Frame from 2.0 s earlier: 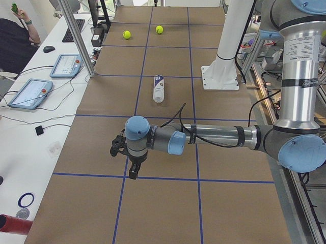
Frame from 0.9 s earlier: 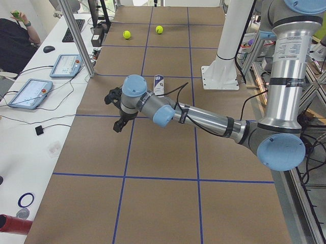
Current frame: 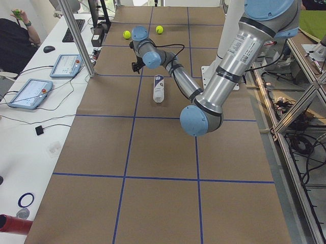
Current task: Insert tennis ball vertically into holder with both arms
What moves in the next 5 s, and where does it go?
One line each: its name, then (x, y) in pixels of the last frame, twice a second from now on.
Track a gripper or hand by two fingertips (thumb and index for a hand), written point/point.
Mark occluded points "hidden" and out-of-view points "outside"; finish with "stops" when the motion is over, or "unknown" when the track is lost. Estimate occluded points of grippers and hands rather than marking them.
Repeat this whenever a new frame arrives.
clear tennis ball can: (158, 88) (158, 88) (158, 88) (158, 88) (158, 88) (158, 88) (158, 88) (158, 88) (158, 88) (158, 82) (157, 71)
robot's left gripper: (139, 73)/(152, 68) (148, 69)/(160, 67) (151, 71)/(163, 71) (151, 73)/(163, 74) (152, 75)/(164, 76) (154, 76)/(165, 77) (154, 77)/(165, 78) (154, 78)/(165, 79) (155, 79)/(164, 80) (153, 74)/(163, 75) (151, 59)/(160, 59)

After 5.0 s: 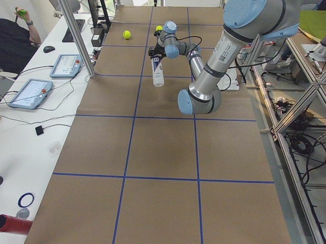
clear tennis ball can: (157, 71) (154, 70) (150, 68) (146, 67) (146, 69) (147, 71) (148, 73) stops
green handheld tool: (21, 13) (23, 21) (25, 30) (27, 39) hidden hidden hidden (30, 55) stops
hand on the left: outside outside outside (17, 36)/(19, 41) (20, 36)/(22, 40) (24, 37)/(26, 39) stops
hand on the right: (17, 14)/(17, 9) outside outside outside outside (31, 50)/(30, 55) (31, 50)/(29, 56) stops
robot's left gripper: (152, 59)/(161, 60) (146, 46)/(154, 43) (144, 42)/(152, 38) (140, 57)/(148, 51) (139, 62)/(147, 57) (141, 63)/(149, 58) (141, 64)/(150, 59) (141, 63)/(151, 57) (140, 53)/(151, 47) (140, 65)/(149, 58) (150, 93)/(159, 85)

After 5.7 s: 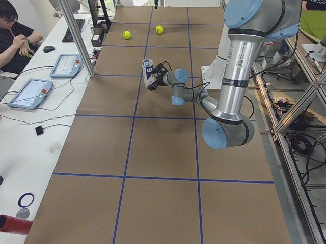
yellow tennis ball: (159, 29) (159, 29) (159, 29) (159, 29) (159, 29) (159, 29) (159, 29) (158, 27) (153, 25) (146, 24) (146, 26)
robot's right gripper: (157, 10)/(157, 7) (158, 19)/(158, 15) (158, 25)/(157, 21) (158, 30)/(157, 25) (159, 32)/(157, 27) (160, 33)/(158, 28) (160, 33)/(159, 29) (159, 32)/(158, 29) (153, 27)/(153, 25) (146, 27)/(146, 26) (145, 28)/(146, 27)

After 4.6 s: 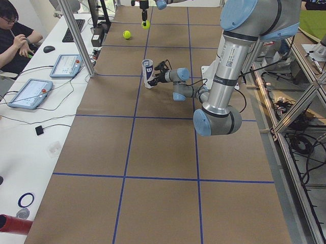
yellow tennis ball: (146, 24) (147, 26) (147, 28) (148, 30) (150, 33) (151, 36) (148, 40) (143, 44) (142, 49) (143, 55) (144, 61)
robot's left gripper: (148, 83)/(155, 76) (148, 83)/(155, 76) (148, 82)/(155, 75) (147, 81)/(153, 74) (145, 82)/(151, 75) (144, 81)/(150, 75) (143, 81)/(150, 75) stops
robot's right gripper: (145, 27)/(146, 26) (145, 29)/(146, 28) (146, 31)/(148, 30) (147, 33)/(149, 32) (149, 37)/(151, 36) (150, 38)/(152, 38) (147, 41)/(149, 41) (141, 45)/(144, 44) (140, 52)/(142, 51) (142, 56)/(144, 55) (142, 57)/(144, 55)

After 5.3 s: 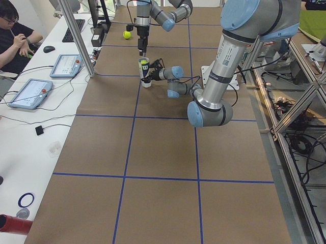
yellow tennis ball: (144, 65) (145, 74) (145, 80) stops
yellow tennis ball: (127, 35) (127, 35) (127, 35) (127, 35) (127, 35) (127, 35) (127, 35) (127, 35) (124, 32) (121, 30) (119, 27)
robot's right gripper: (141, 57)/(144, 54) (140, 56)/(144, 53) (128, 44)/(131, 41) (125, 32)/(125, 27) (127, 27)/(125, 21) (128, 31)/(125, 25) (130, 36)/(127, 29) (130, 38)/(128, 31) (129, 38)/(127, 32) (124, 34)/(123, 30) (120, 29)/(120, 26)

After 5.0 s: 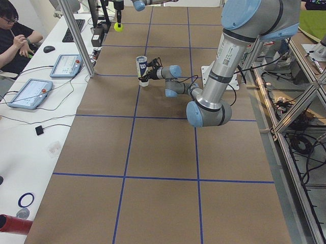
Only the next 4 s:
yellow tennis ball: (118, 27) (128, 37) (136, 45) (139, 51) (142, 61) (144, 73) (145, 75) stops
robot's right gripper: (120, 29)/(120, 26) (127, 37)/(129, 35) (137, 48)/(140, 46) (141, 54)/(143, 52) (141, 54)/(144, 51) stops

